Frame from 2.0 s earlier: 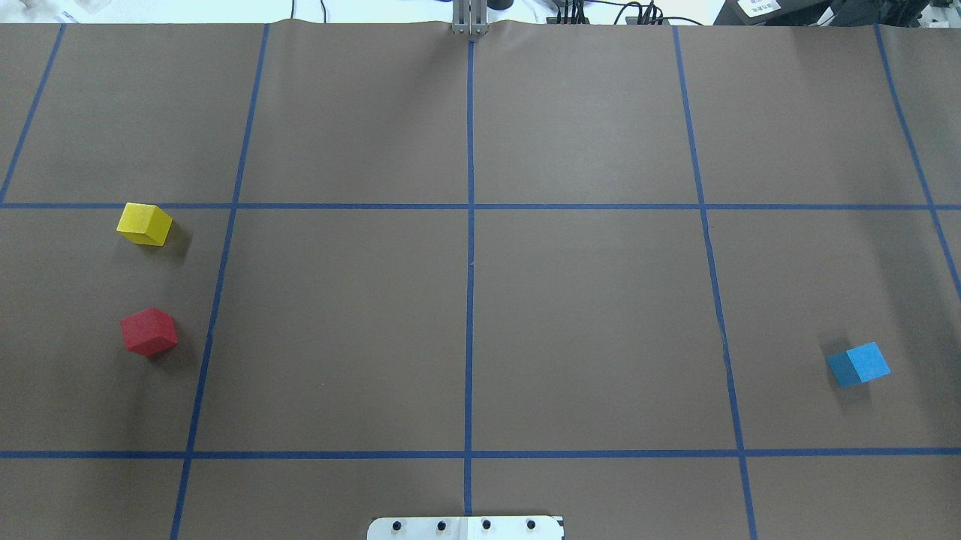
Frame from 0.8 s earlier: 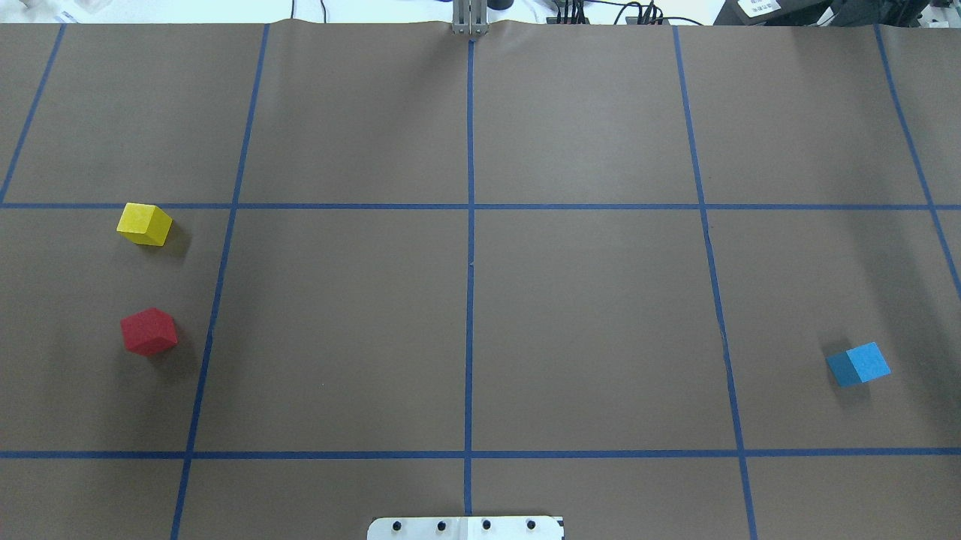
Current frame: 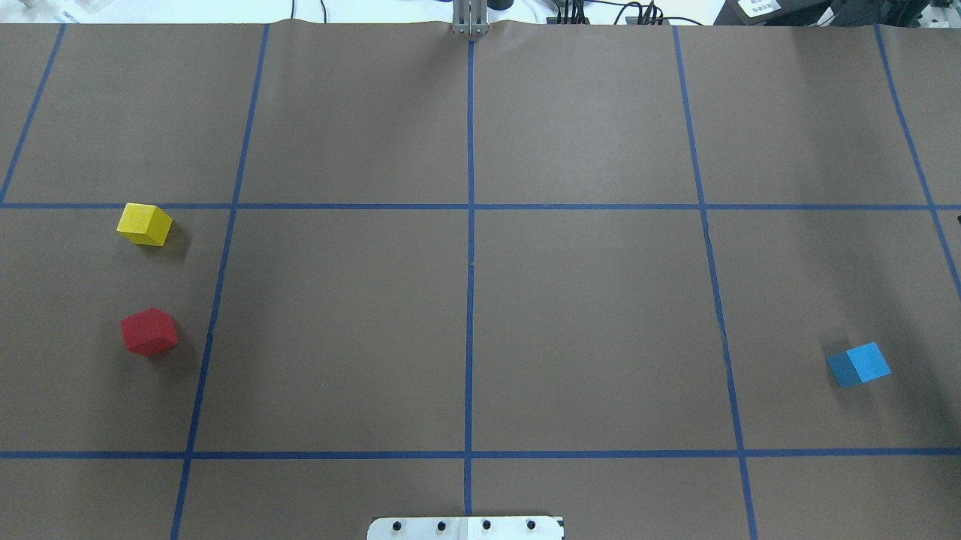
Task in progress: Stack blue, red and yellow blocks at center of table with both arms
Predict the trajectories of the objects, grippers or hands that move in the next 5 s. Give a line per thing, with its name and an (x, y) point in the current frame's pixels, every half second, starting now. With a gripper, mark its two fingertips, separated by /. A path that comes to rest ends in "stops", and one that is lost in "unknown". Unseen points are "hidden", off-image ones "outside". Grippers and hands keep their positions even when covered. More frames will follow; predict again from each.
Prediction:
blue block: (859, 365) (859, 365) (859, 365) (859, 364) (858, 361) (857, 358) (841, 341) (739, 244) (665, 174) hidden hidden
robot's right gripper: (946, 243)/outside (893, 302)/(944, 291) (868, 330)/(917, 317) (849, 358)/(897, 344) (845, 370)/(893, 354) (842, 374)/(886, 359) (837, 357)/(864, 349) (751, 255)/(782, 250) (615, 174)/(647, 168) (505, 198)/(537, 193) (475, 224)/(505, 221)

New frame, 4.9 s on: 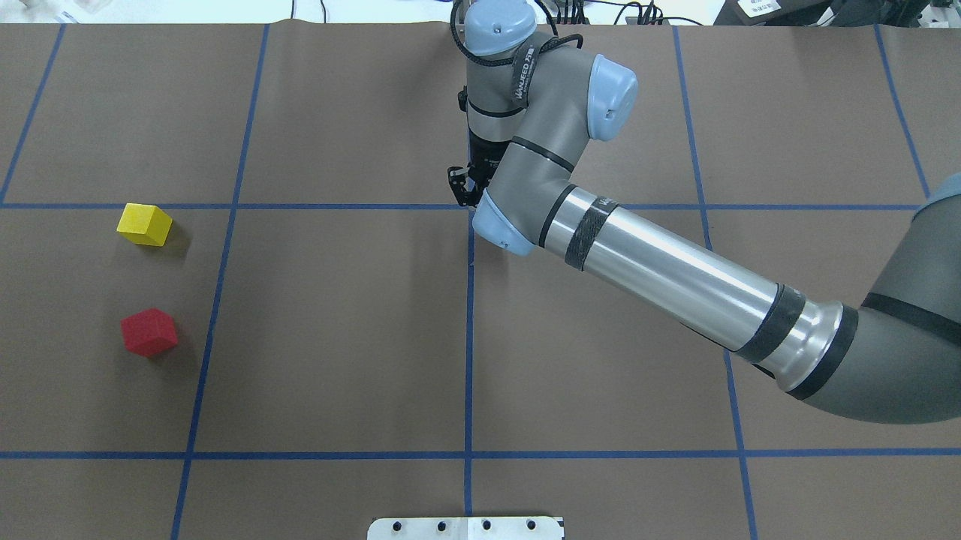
robot's left gripper: outside outside outside outside outside outside/(2, 149) (42, 243)/(110, 227) (97, 315)/(160, 293) (109, 336)/(170, 316) (115, 336)/(175, 317) (121, 333)/(181, 316)
robot's right gripper: (477, 222)/(507, 219) (464, 232)/(495, 229) (459, 237)/(489, 236) (449, 238)/(488, 237) (433, 221)/(487, 221) (479, 180)/(537, 184) (572, 163)/(630, 163) (623, 157)/(680, 154) (632, 164)/(688, 160) stops

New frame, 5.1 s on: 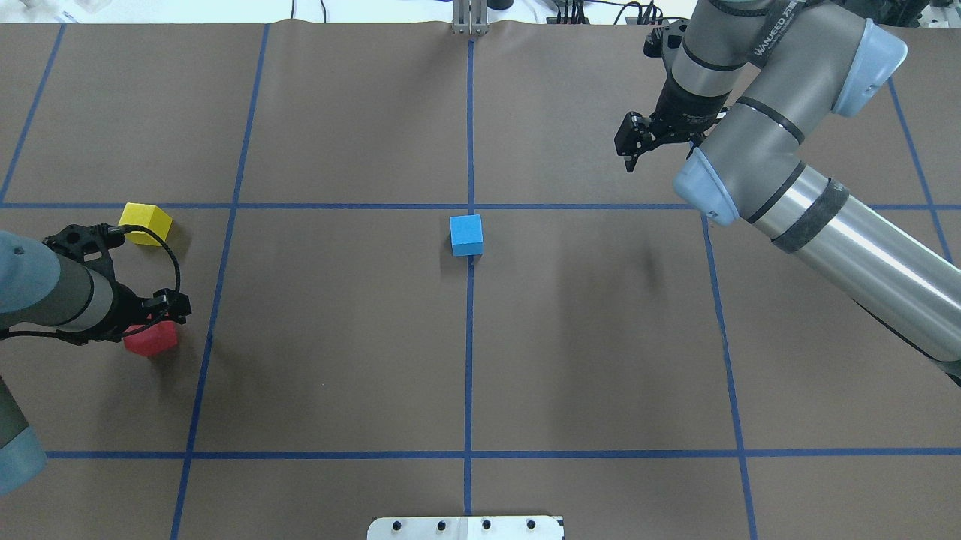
red block: (149, 332) (149, 332) (151, 333) (250, 286) (363, 232) (431, 206) (459, 214) (463, 218) stops
robot's left gripper: (121, 333)/(181, 317) (118, 334)/(176, 319) (132, 332)/(168, 323) (177, 289)/(216, 281) (350, 215)/(387, 211) (424, 202)/(458, 202) (442, 209)/(475, 208) stops
robot's right gripper: (630, 168)/(687, 164) (626, 171)/(682, 167) (624, 172)/(680, 168) (621, 170)/(677, 166) (648, 158)/(705, 155) (743, 129)/(800, 125) (772, 124)/(829, 121) stops

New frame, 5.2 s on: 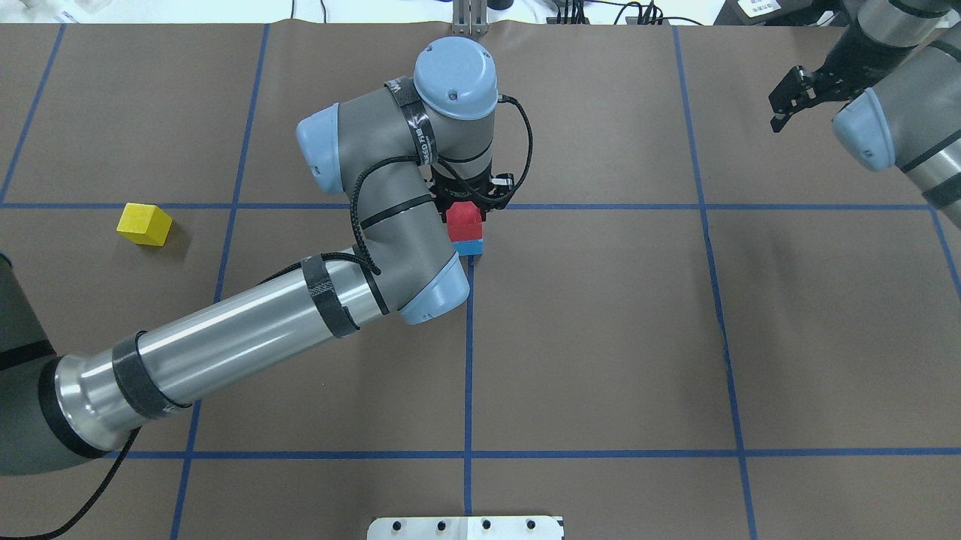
yellow block: (144, 224) (144, 224) (144, 224) (144, 224) (144, 224) (144, 224) (144, 224) (144, 224) (144, 223) (158, 219) (171, 215)
robot's left gripper: (446, 217)/(480, 216) (441, 223)/(497, 222) (430, 195)/(489, 192) (250, 136)/(314, 141) (96, 163)/(158, 174) (92, 182)/(148, 190) (96, 186)/(151, 192) (112, 203)/(166, 211) (114, 217)/(167, 225) (133, 217)/(169, 223) (156, 210)/(188, 214)

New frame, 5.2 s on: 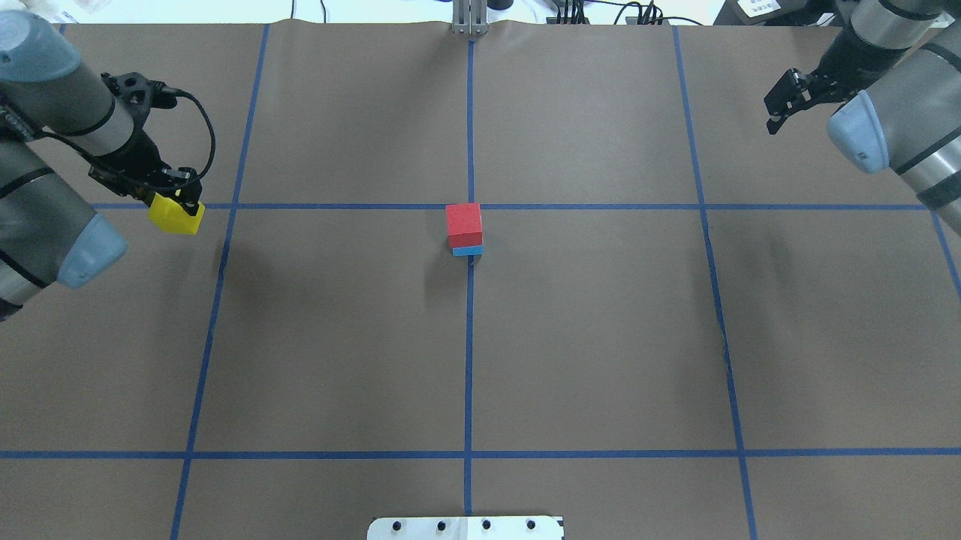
yellow block: (176, 213) (308, 166) (426, 185) (470, 197) (467, 203) (465, 207) stops
robot's left gripper: (185, 188)/(219, 191) (316, 162)/(353, 160) (442, 187)/(479, 183) (451, 210)/(486, 208) (448, 212)/(483, 210) (445, 208)/(480, 206) (445, 207)/(480, 205) (434, 204)/(490, 201) (423, 180)/(486, 175) (237, 169)/(306, 171) outside/(66, 175)
robot's right gripper: (771, 130)/(828, 128) (771, 129)/(828, 125) (777, 133)/(834, 130) (780, 136)/(835, 133) (781, 137)/(836, 134) (781, 137)/(836, 135) (781, 138)/(837, 135) (781, 138)/(837, 135) (782, 136)/(838, 133) (804, 118)/(860, 116) (844, 119)/(903, 115)

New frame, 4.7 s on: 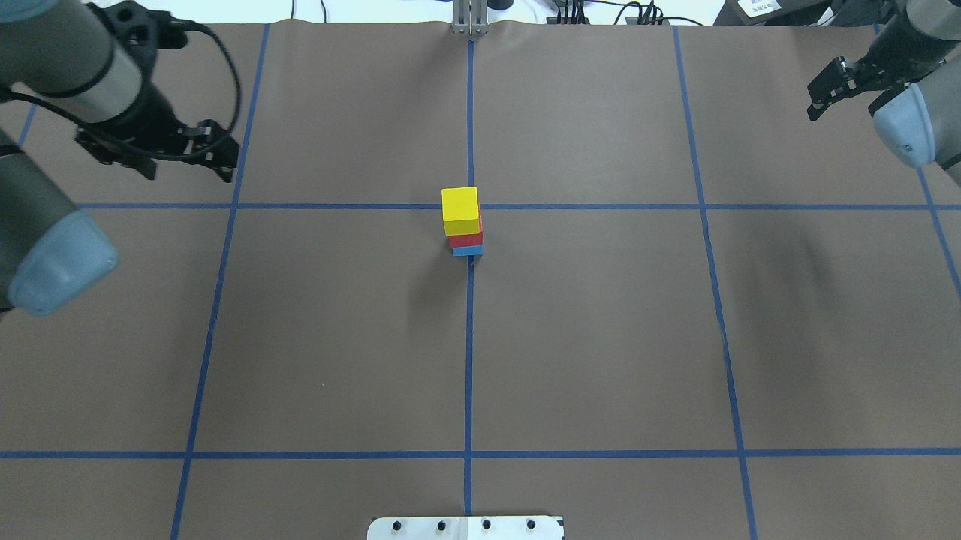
robot's left gripper: (153, 171)/(223, 174) outside/(8, 175) outside outside outside outside outside outside stops
robot's right gripper: (811, 117)/(868, 114) (863, 121)/(922, 118) (915, 143)/outside outside outside outside outside outside outside outside outside

